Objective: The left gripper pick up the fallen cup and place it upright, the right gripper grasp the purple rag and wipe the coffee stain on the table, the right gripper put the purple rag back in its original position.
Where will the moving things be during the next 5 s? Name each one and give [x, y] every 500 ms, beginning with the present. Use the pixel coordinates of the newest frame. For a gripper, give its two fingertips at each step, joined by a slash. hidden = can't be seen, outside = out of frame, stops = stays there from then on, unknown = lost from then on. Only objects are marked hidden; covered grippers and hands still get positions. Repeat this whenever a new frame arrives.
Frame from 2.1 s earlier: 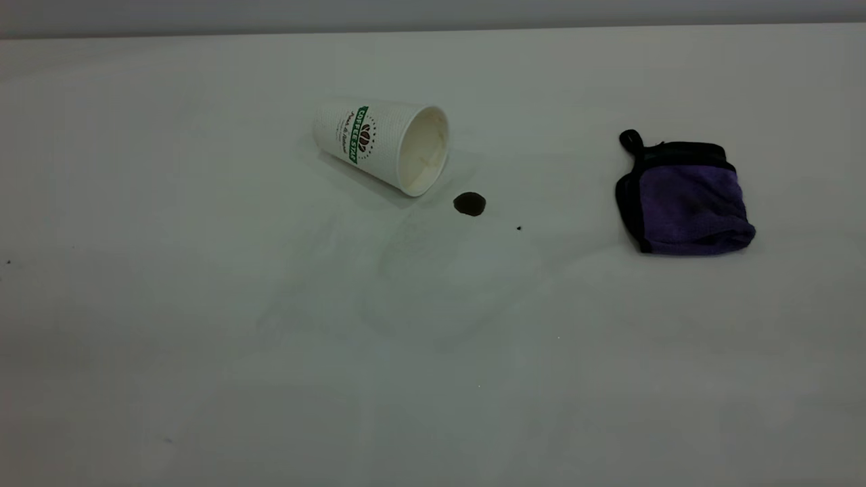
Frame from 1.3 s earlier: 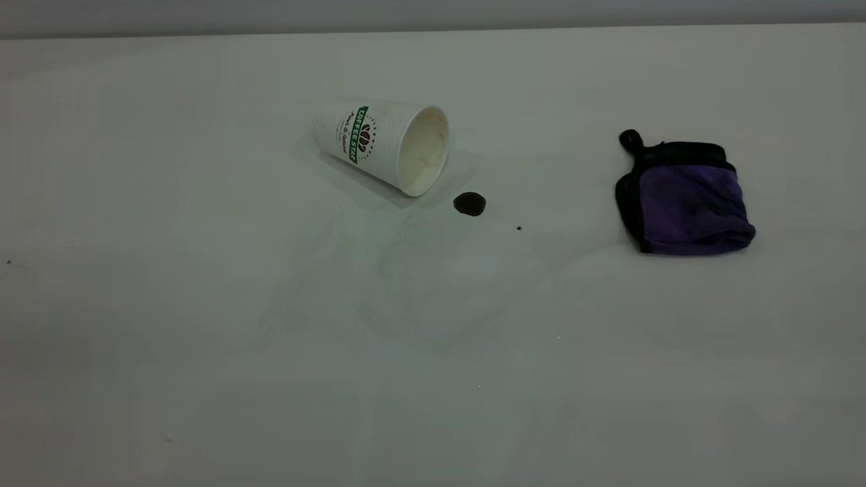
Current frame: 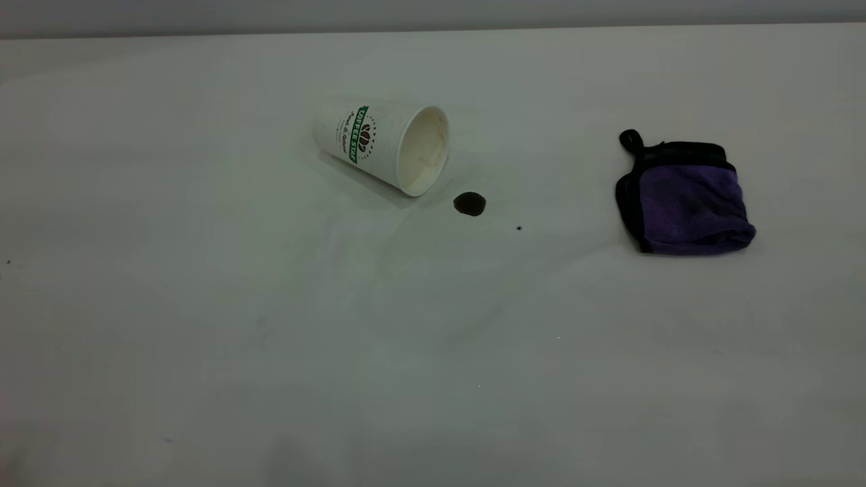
white paper cup: [384, 145] [384, 145] [384, 145] [384, 145] [384, 145] [384, 145] [383, 145] [373, 134] [351, 128] [329, 127] [320, 132]
robot's left gripper: outside outside [283, 63]/[342, 86] [401, 72]/[452, 105] [399, 80]/[447, 117] [388, 94]/[433, 131] [363, 96]/[406, 135] [354, 106]/[362, 114] [316, 86]/[316, 86] [293, 97]/[293, 97] [291, 125]/[291, 125]

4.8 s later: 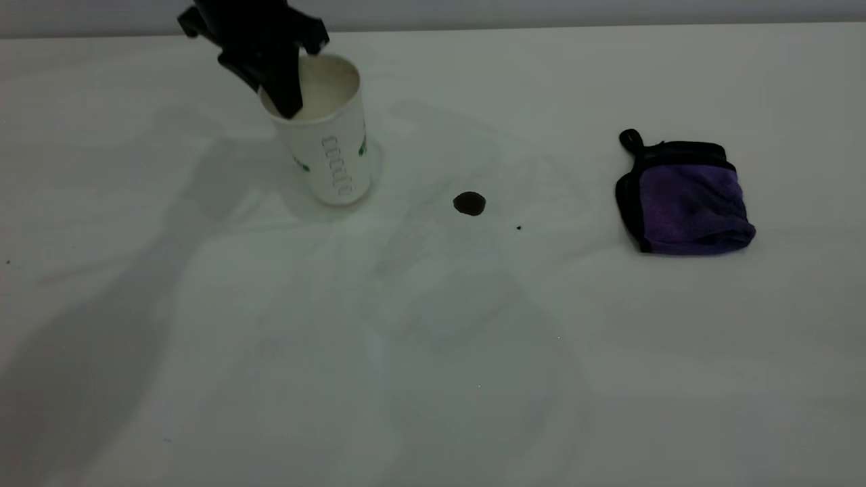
robot's left gripper: [289, 106]/[289, 106] [289, 124]/[294, 125] [274, 77]/[308, 83] outside outside outside outside outside outside outside outside

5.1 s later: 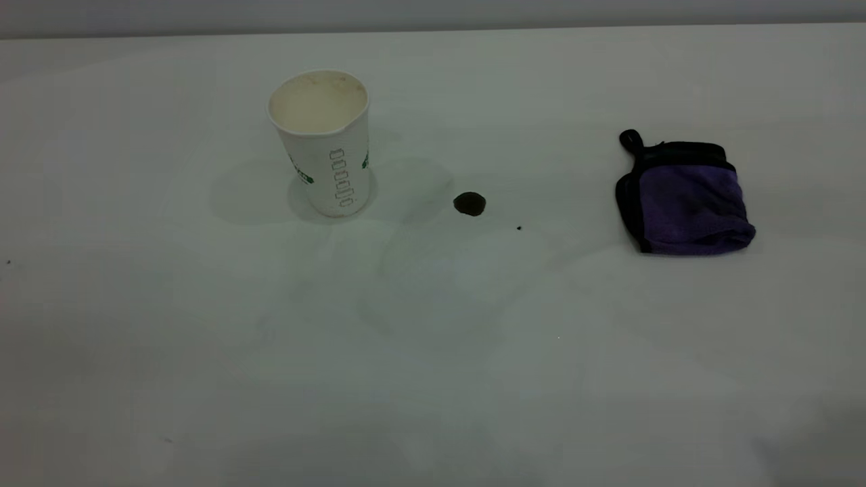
purple rag with black trim: [685, 198] [685, 198] [685, 198] [685, 198] [671, 198] [605, 197] [501, 194] [455, 224] [535, 210] [665, 187] [684, 192]
robot's right gripper: outside [792, 84]/[855, 75] [686, 170]/[741, 163] [670, 191]/[722, 184] [663, 207]/[706, 201] [599, 195]/[603, 194] [497, 180]/[501, 179] [446, 231]/[450, 230] [522, 215]/[525, 214] [692, 186]/[696, 186] [665, 197]/[698, 196]

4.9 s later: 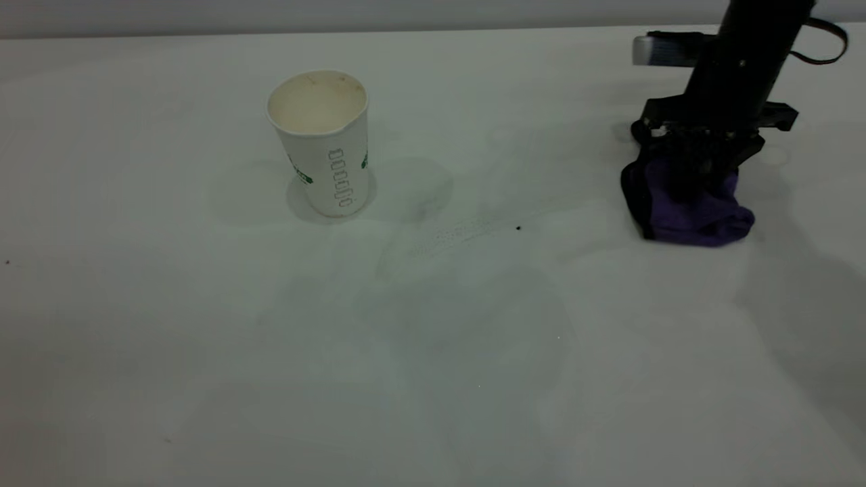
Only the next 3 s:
robot's right gripper: [674, 194]/[697, 194] [677, 114]/[715, 115] outside outside outside outside outside

